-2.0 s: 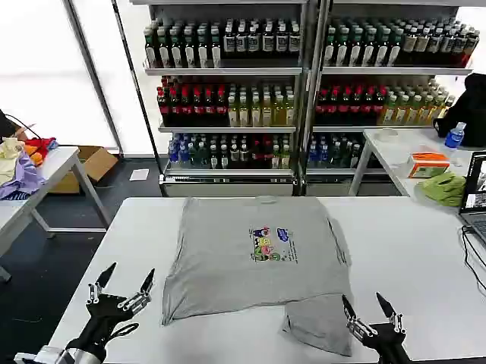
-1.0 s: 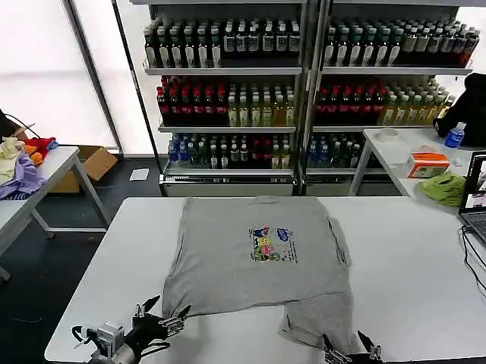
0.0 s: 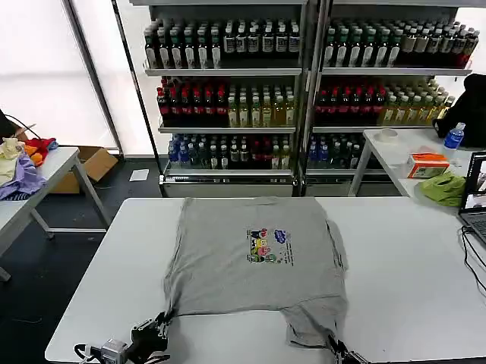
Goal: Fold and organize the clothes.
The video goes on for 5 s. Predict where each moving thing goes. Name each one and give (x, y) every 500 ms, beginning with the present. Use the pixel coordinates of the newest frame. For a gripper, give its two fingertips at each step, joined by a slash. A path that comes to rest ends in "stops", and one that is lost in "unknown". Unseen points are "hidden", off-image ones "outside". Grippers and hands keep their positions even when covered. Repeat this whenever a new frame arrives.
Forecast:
gray printed polo shirt: (259, 264) (258, 269) (258, 273) (258, 270) (258, 260) (256, 254) stops
robot's left gripper: (174, 313)/(175, 314) (171, 318)/(172, 318) (169, 332)/(170, 333) (174, 308)/(175, 308) (179, 274)/(179, 275) (170, 256)/(193, 262) (159, 254)/(183, 258) (164, 275)/(188, 281) (177, 287)/(177, 288) (172, 287)/(172, 287) (169, 288)/(169, 288)
robot's right gripper: (329, 337)/(329, 337) (332, 347)/(332, 347) (333, 349)/(333, 349) (339, 298)/(339, 298) (337, 256)/(337, 256) (303, 242)/(328, 242) (304, 241)/(328, 239) (325, 260)/(352, 259) (340, 275)/(340, 275) (341, 278)/(341, 278) (343, 282)/(343, 282)

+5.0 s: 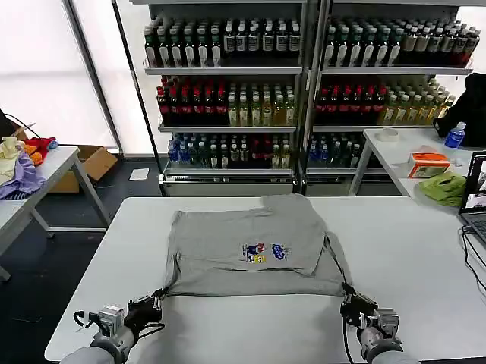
gray printed polo shirt: (255, 252) (255, 253) (255, 253) (255, 253) (255, 266) (253, 280) stops
robot's left gripper: (169, 288)/(169, 288) (169, 290)/(170, 290) (172, 289)/(172, 289) (171, 290)/(171, 290) (164, 298)/(165, 299) (133, 319)/(161, 326) (124, 286)/(152, 294) (147, 248)/(169, 255) (161, 231)/(180, 237) (174, 235)/(179, 236) (180, 238)/(181, 238)
robot's right gripper: (343, 282)/(343, 282) (330, 289)/(357, 289) (339, 283)/(340, 283) (337, 285)/(337, 285) (340, 303)/(340, 303) (332, 318)/(362, 316) (329, 266)/(357, 262) (308, 220)/(330, 215) (297, 208)/(316, 205) (297, 211)/(297, 211) (292, 214)/(292, 214)

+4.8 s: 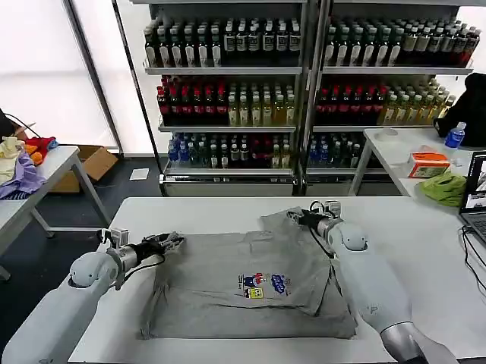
gray printed polo shirt: (253, 283) (253, 283) (252, 282) (249, 285) (250, 299) (252, 302) (254, 303) (254, 303) (254, 303) (252, 303) (196, 299)
robot's left gripper: (179, 238)/(179, 238) (180, 235)/(181, 235) (175, 226)/(176, 226) (172, 232)/(173, 232) (162, 263)/(162, 264) (138, 284)/(162, 295) (130, 286)/(158, 292) (138, 293)/(166, 293) (165, 303)/(165, 303) (167, 298)/(167, 298) (108, 277)/(108, 277)
robot's right gripper: (293, 213)/(293, 213) (290, 214)/(290, 214) (295, 207)/(295, 207) (308, 218)/(308, 218) (323, 257)/(323, 257) (323, 276)/(348, 274) (359, 268)/(388, 264) (369, 267)/(399, 265) (370, 266)/(399, 266) (368, 266)/(397, 265) (367, 261)/(396, 260)

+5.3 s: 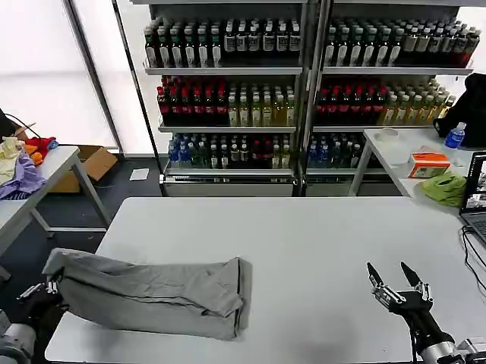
gray printed polo shirt: (154, 296) (182, 296) (194, 299) (194, 299) (194, 299) (194, 299) (194, 299) (198, 299) (201, 299) (154, 287) (107, 275)
robot's left gripper: (63, 267)/(63, 267) (153, 260)/(153, 260) (207, 278)/(223, 279) (216, 273)/(241, 274) (169, 257)/(195, 258) (121, 273)/(148, 271) (134, 284)/(161, 283) (159, 291)/(159, 291) (165, 290)/(165, 289) (145, 276)/(145, 276) (70, 250)/(71, 250)
robot's right gripper: (368, 259)/(398, 258) (365, 258)/(395, 257) (363, 264)/(393, 263) (352, 270)/(381, 269) (346, 273)/(375, 271) (346, 273)/(375, 271) (347, 273)/(375, 271) (347, 272)/(376, 270) stops

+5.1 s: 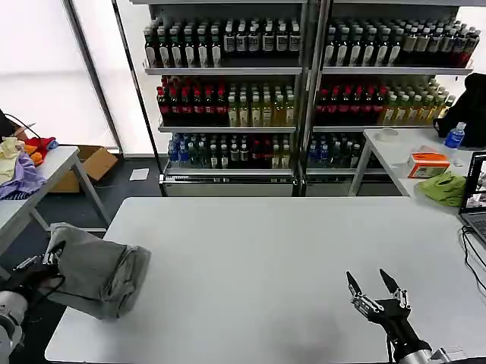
gray printed polo shirt: (98, 272) (133, 268) (171, 270) (181, 274) (192, 278) (195, 279) (211, 280) (242, 281) (266, 281) (270, 281) (270, 281)
robot's left gripper: (63, 243)/(64, 243) (115, 231)/(115, 231) (208, 256)/(232, 255) (238, 250)/(263, 251) (171, 227)/(198, 226) (132, 229)/(160, 226) (119, 233)/(148, 229) (114, 234)/(144, 229) (116, 238)/(145, 233) (119, 245)/(148, 240) (117, 257)/(146, 251)
robot's right gripper: (347, 268)/(376, 266) (346, 270)/(375, 269) (343, 275)/(372, 273) (312, 276)/(338, 275) (240, 276)/(262, 272) (231, 279)/(231, 279) (245, 279)/(245, 279) (290, 274)/(290, 274) (311, 268)/(335, 262) (290, 257)/(314, 250) (278, 272)/(301, 266)

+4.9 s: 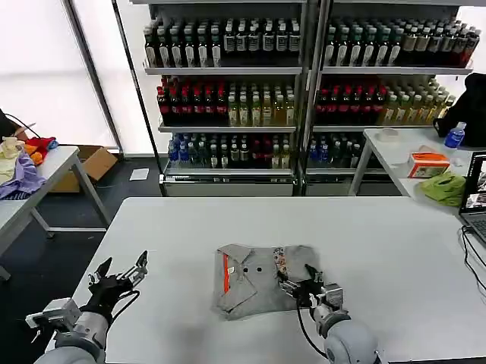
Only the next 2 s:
robot's left gripper: (116, 256)/(146, 250) (117, 254)/(146, 249) (119, 248)/(148, 244) (119, 239)/(149, 238) (125, 233)/(154, 235)
robot's right gripper: (278, 271)/(302, 265) (291, 250)/(316, 245) (354, 236)/(382, 232) (396, 247)/(427, 247) (411, 255)/(443, 256)

